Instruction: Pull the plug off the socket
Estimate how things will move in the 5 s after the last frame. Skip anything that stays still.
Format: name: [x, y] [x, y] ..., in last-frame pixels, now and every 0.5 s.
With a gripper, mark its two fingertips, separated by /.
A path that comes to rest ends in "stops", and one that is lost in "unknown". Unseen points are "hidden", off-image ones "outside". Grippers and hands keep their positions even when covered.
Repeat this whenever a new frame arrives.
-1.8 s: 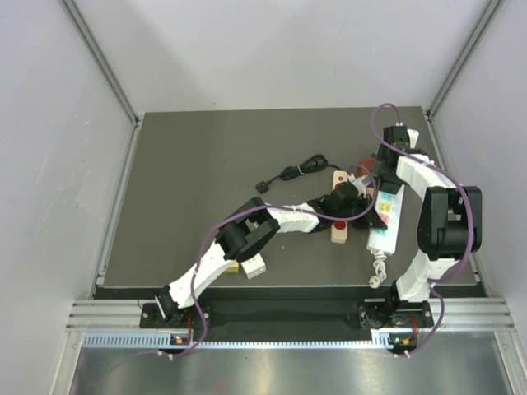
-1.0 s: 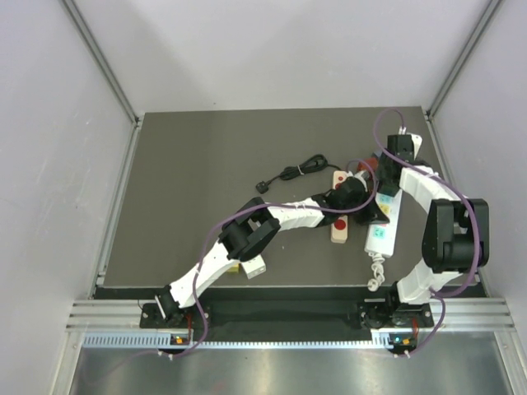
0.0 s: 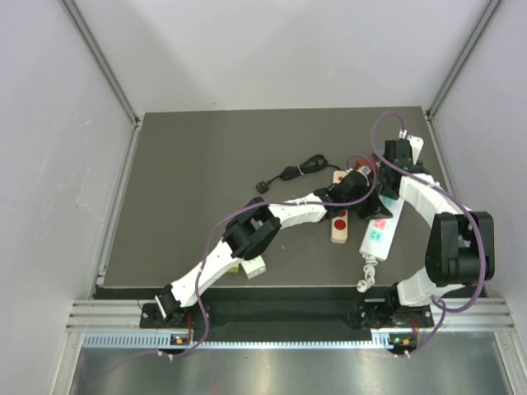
black cube adapter: [390, 188] [406, 171] [409, 170] [360, 186] [313, 220] [284, 237] [277, 243] [275, 247] [278, 250] stops
robot's left gripper: [388, 215]/[388, 215] [388, 216]/[388, 216] [384, 221]/[384, 221] [347, 221]/[347, 221] [274, 199]/[274, 199] [262, 206]/[262, 206] [260, 207]/[260, 207] [260, 209]/[260, 209] [260, 210]/[260, 210] [264, 210]/[264, 210] [279, 220]/[279, 220]
robot's right gripper: [387, 180]/[404, 186] [401, 162]/[417, 171] [404, 166]/[421, 175] [354, 181]/[372, 184] [305, 218]/[322, 214] [273, 238]/[289, 230] [264, 242]/[280, 233] [265, 250]/[280, 241] [267, 252]/[293, 237] [287, 214]/[318, 207] [366, 197]/[394, 207]

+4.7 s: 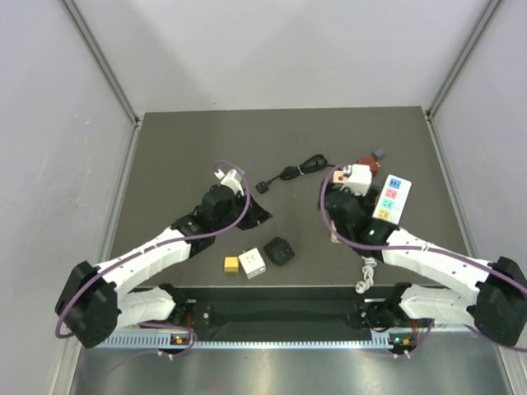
robot's left gripper: [271, 216]/[271, 216] [283, 218]/[284, 218] [286, 220]/[287, 220] [302, 212]/[305, 211] [337, 195]/[345, 191] [358, 200]/[368, 197] [361, 195]/[371, 192] [366, 195]/[375, 192] [370, 199]/[375, 197] [369, 196]/[373, 195] [366, 194]/[370, 192]
robot's right gripper: [327, 191]/[358, 195] [368, 212]/[396, 221] [373, 218]/[401, 228] [377, 219]/[400, 228] [379, 220]/[402, 230] [377, 219]/[400, 229] stops

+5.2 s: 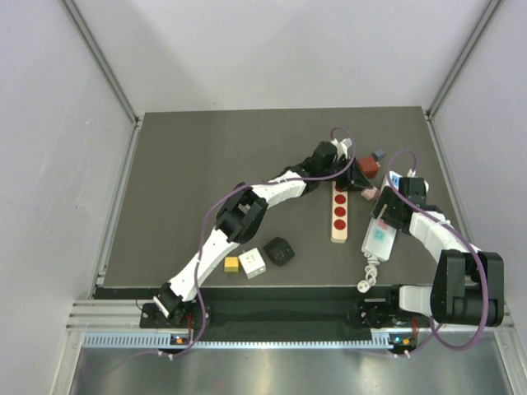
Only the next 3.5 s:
small pink plug: [369, 193] [349, 184] [310, 183] [236, 204] [219, 235] [215, 248] [212, 253] [212, 253]
robot's left gripper: [367, 187]/[370, 186] [347, 179]/[351, 178] [307, 177]/[312, 176] [232, 202]/[236, 199] [212, 239]/[216, 234] [210, 248]/[215, 243] [200, 253]/[217, 235] [207, 228]/[226, 213]
robot's right gripper: [376, 216]/[397, 227] [380, 217]/[401, 228] [379, 216]/[401, 226] [377, 217]/[400, 226] [371, 218]/[399, 228] [372, 215]/[399, 225] [370, 216]/[398, 225] [377, 197]/[406, 206]

